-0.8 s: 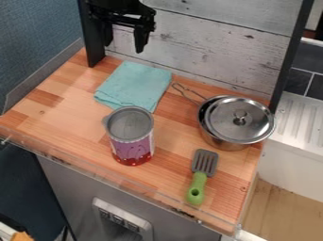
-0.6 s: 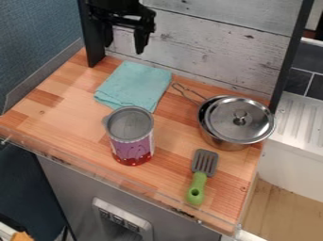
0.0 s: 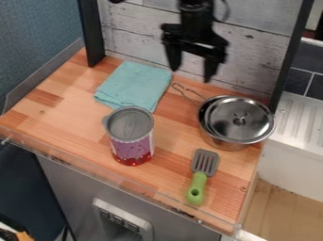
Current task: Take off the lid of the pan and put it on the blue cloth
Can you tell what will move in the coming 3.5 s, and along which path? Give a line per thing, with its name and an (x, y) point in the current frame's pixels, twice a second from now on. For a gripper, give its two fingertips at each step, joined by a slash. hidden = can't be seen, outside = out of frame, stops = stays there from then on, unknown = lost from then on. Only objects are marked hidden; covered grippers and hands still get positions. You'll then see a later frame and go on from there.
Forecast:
silver pan lid: (240, 120) (240, 120) (241, 121) (242, 122) (240, 123) (201, 87) (163, 71) (129, 83)
black robot gripper: (174, 70)/(206, 82) (221, 88)/(254, 100) (226, 101)/(251, 110) (231, 114)/(248, 120) (232, 123)/(242, 127) (193, 88)/(204, 91) (157, 73)/(167, 74) (124, 86)/(134, 87)

